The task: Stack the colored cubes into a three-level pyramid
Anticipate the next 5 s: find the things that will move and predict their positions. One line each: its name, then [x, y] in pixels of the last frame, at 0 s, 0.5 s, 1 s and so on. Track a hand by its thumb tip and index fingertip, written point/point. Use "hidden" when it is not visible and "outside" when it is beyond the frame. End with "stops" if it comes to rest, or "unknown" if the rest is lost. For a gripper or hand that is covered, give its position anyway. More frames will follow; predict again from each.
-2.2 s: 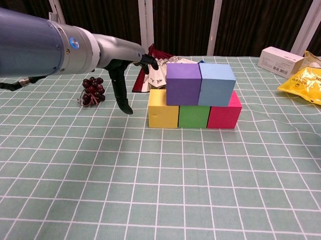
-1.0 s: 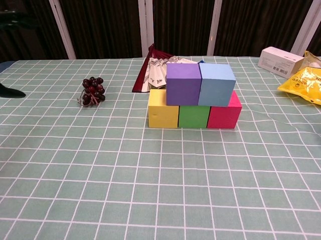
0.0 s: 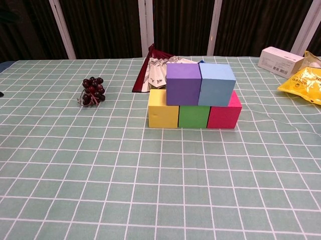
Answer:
light blue cube: hidden hidden hidden hidden [295, 29] [244, 30] [225, 38] [209, 41] [202, 40] [203, 43] [201, 49]
right robot hand: outside outside outside outside outside [231, 37]/[228, 14] [220, 42]/[219, 20] [202, 42]/[205, 23] [195, 40]/[200, 21] [197, 44]/[201, 24] [196, 49]/[200, 29]

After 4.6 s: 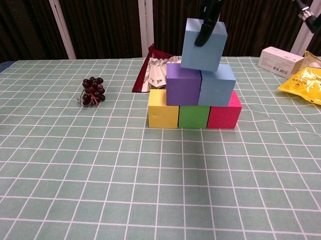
light blue cube: [204, 44] [201, 50] [205, 49] [209, 52] [210, 53] stops
right robot hand: [198, 44]/[202, 25] [196, 50]/[199, 31] [201, 50]/[202, 30] [206, 53]/[207, 32] [206, 53]/[207, 33] [207, 55]/[208, 34] [208, 56]/[209, 34] [207, 58]/[208, 32] [208, 60]/[200, 27] [237, 48]/[228, 14] [277, 32]/[273, 2]

